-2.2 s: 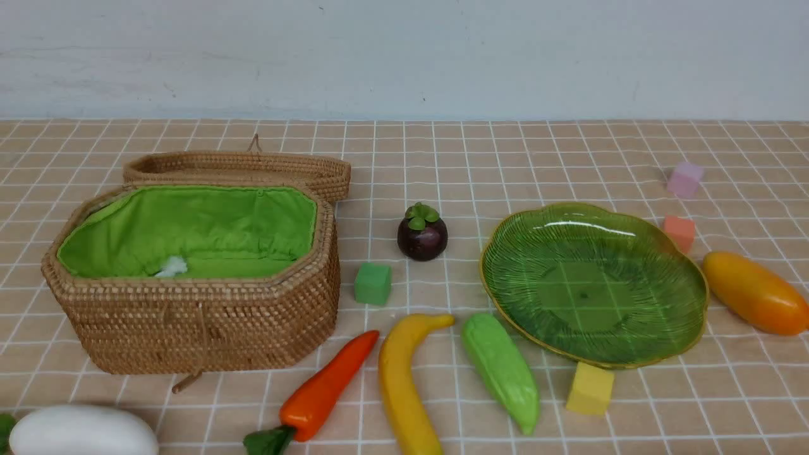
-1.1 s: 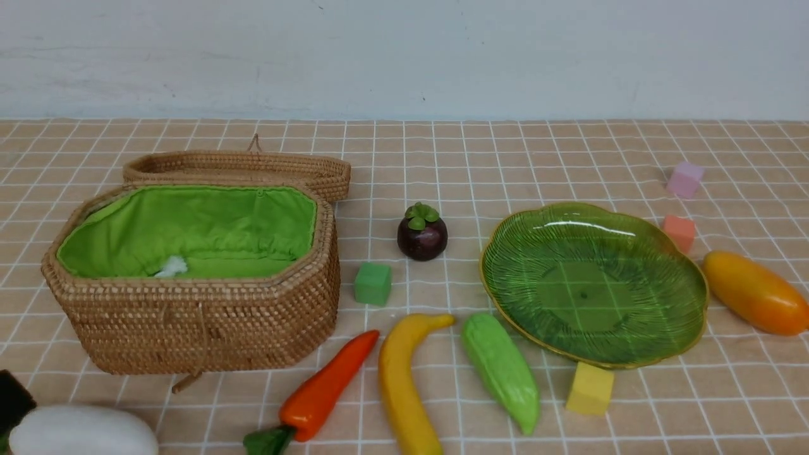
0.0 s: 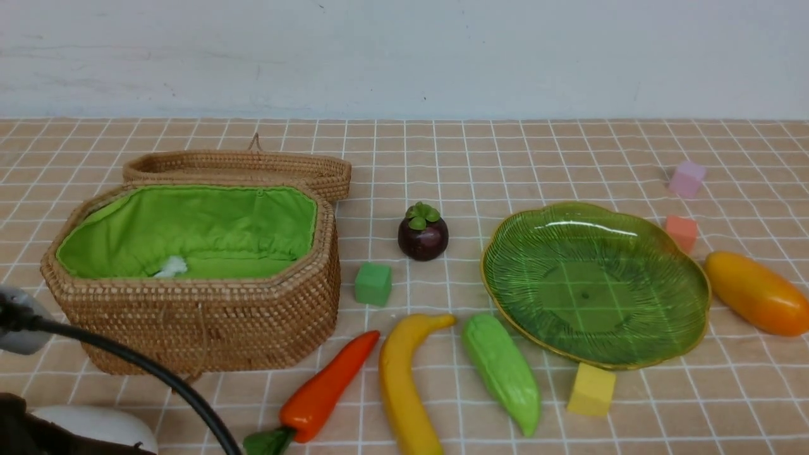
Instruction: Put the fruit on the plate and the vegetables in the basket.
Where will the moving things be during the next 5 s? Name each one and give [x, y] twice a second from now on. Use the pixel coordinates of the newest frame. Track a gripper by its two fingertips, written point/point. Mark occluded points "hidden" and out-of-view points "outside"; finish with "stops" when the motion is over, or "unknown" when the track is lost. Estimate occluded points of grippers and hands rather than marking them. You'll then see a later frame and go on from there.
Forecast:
white radish: [78, 434] hidden [78, 434] [78, 435] [78, 436] [99, 330] [168, 206] [234, 270] hidden hidden hidden
robot's left gripper: outside outside outside [82, 384]/outside [90, 431]/outside [84, 355]/[95, 411] [188, 144]/[211, 188] [190, 176]/[230, 215] [290, 416]/[300, 424] [294, 383]/[343, 420] [296, 405]/[331, 427]

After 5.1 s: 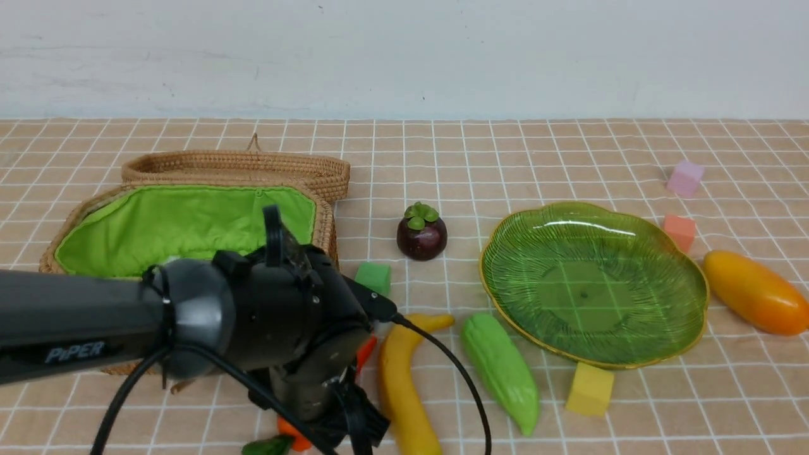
orange carrot: [316, 401] [269, 206] hidden hidden hidden hidden hidden hidden hidden hidden hidden
yellow banana: [404, 384] [404, 384] [404, 384] [404, 384] [404, 384] [404, 384] [397, 393] [388, 317] [416, 296] [427, 288] [426, 287]
green gourd: [502, 370] [502, 370] [502, 370] [502, 370] [502, 370] [502, 370] [571, 446] stops
yellow cube: [589, 389] [589, 389] [589, 389] [589, 389] [589, 389] [589, 389] [605, 407] stops
robot's left gripper: [293, 405]/[328, 426] [256, 226]/[287, 271] [135, 183]/[140, 227] [132, 162]/[165, 228] [344, 398]/[348, 400] [378, 399]/[444, 411] [374, 412]/[407, 414] [358, 335]/[393, 335] [390, 299]/[428, 303] [399, 307]/[437, 313] [396, 304]/[433, 311]

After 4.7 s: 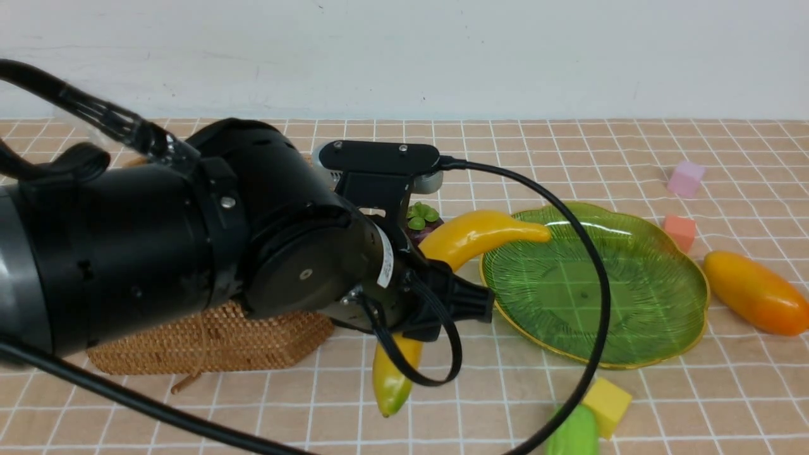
yellow banana: [427, 288] [425, 286] [422, 281] [472, 264] [536, 243] [600, 222] [579, 255] [575, 262] stops
robot's left gripper: [398, 307]/[436, 313] [396, 304]/[433, 311] [392, 298]/[429, 306] [391, 295]/[428, 303] [499, 231]/[532, 244] [566, 228]/[595, 243] [519, 184]/[573, 206] [453, 129]/[453, 129] [417, 173]/[432, 186] [421, 189]/[447, 226] [417, 213]/[440, 249]

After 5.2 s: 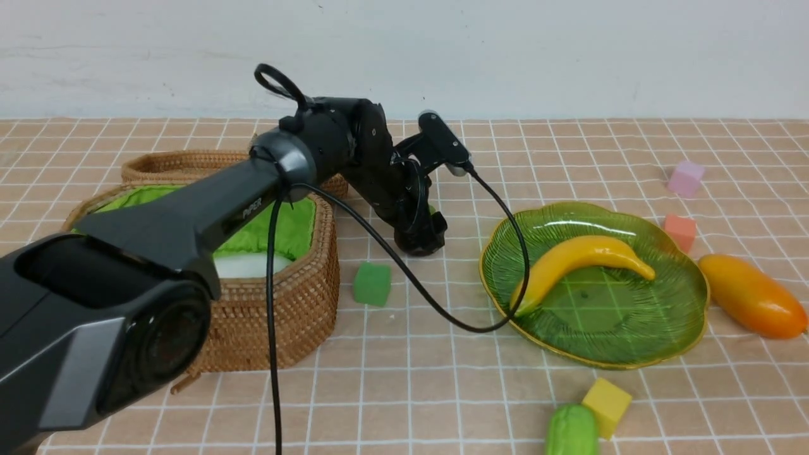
purple mangosteen: [421, 233] [514, 225] [569, 241] [622, 289] [650, 305] [650, 304] hidden [652, 310] stops
green gourd: [571, 446] [571, 446] [571, 446] [571, 446] [571, 446] hidden hidden [479, 367] [317, 229] [205, 199] [201, 241]
robot's left gripper: [416, 212]/[439, 245] [518, 134]/[551, 166] [579, 233]/[608, 271] [579, 218]/[616, 264] [482, 97]/[482, 97] [203, 261]/[203, 261] [39, 450]/[39, 450] outside outside outside outside
robot's right gripper: outside outside outside outside [779, 427]/outside outside outside outside [276, 206]/[316, 178] [188, 215]/[226, 162] [472, 69]/[472, 68]

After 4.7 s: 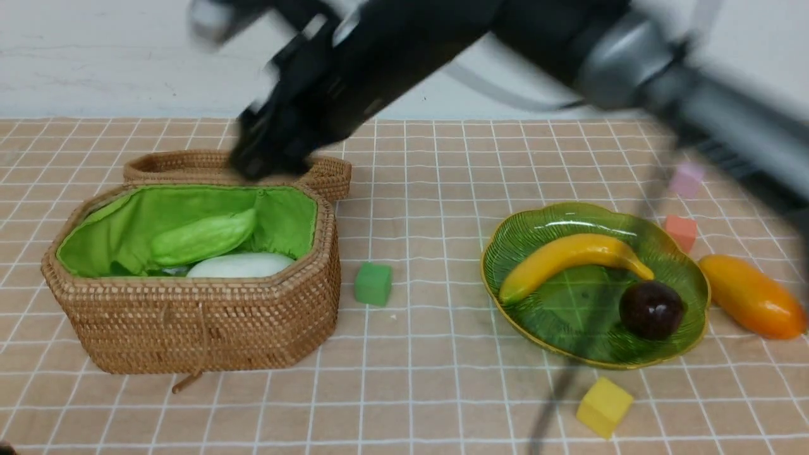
orange mango: [752, 297] [752, 297] [752, 297] [736, 288] [669, 272] [602, 257] [570, 289] stops
robot's right gripper: [233, 172]/[267, 136] [659, 116]/[662, 114] [767, 276]/outside [731, 331]/[768, 314] [744, 257]/[797, 256] [576, 268]/[632, 261] [692, 249]/[730, 243] outside outside outside outside

